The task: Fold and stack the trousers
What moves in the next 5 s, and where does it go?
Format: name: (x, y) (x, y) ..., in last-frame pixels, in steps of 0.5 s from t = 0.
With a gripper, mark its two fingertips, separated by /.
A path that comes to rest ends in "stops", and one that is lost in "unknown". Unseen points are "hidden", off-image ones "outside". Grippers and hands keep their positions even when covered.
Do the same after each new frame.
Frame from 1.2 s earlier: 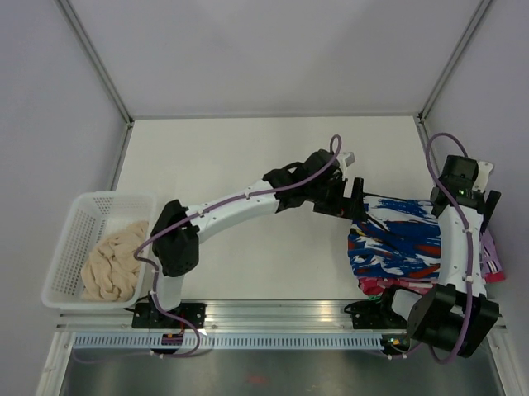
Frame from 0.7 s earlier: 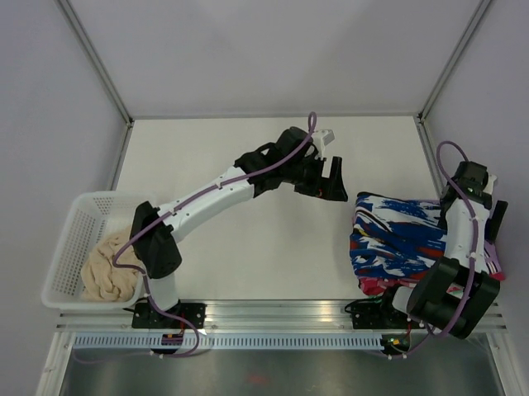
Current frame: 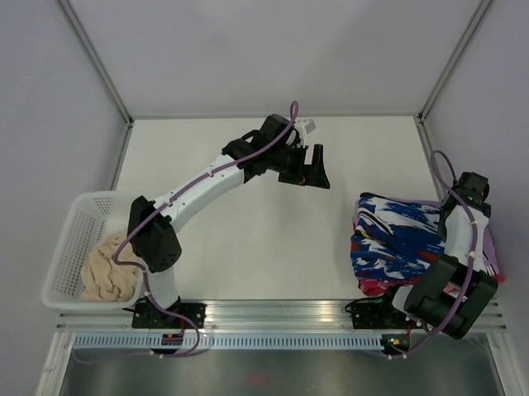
robot's left gripper: (307, 184)/(328, 186) (308, 186)/(328, 189) (308, 181)/(328, 185) (318, 179)/(335, 187) (336, 197)/(352, 208) (335, 199)/(350, 210) (335, 199)/(350, 210) (335, 199)/(350, 209) (334, 203)/(350, 213) (344, 208)/(358, 219) (350, 239)/(357, 256)
robot's right gripper: (449, 242)/(467, 245) (469, 235)/(469, 235) (456, 218)/(487, 224) (456, 187)/(466, 192) (497, 242)/(497, 242) (499, 235)/(499, 235) (461, 239)/(461, 239) (476, 251)/(476, 251) (481, 251)/(481, 251) (444, 172)/(463, 181) (362, 178)/(382, 184)

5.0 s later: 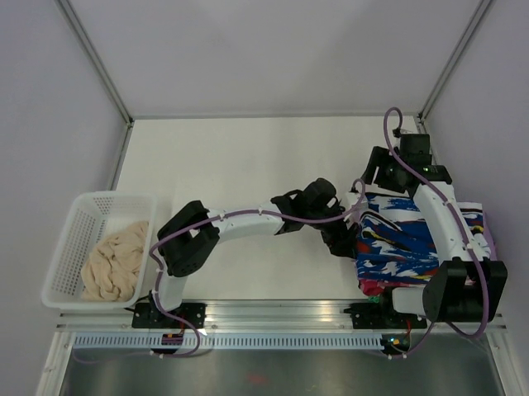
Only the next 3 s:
robot's left gripper: (350, 239)/(357, 256) (362, 238)/(366, 254) (368, 251)/(368, 251) (368, 260)/(368, 260) (366, 256)/(370, 287) (307, 148)/(331, 161) (206, 108)/(233, 105)
robot's right gripper: (362, 178)/(382, 184) (359, 186)/(379, 191) (369, 196)/(370, 196) (370, 197)/(370, 197) (361, 162)/(384, 168) (374, 108)/(405, 111) (363, 81)/(391, 81)

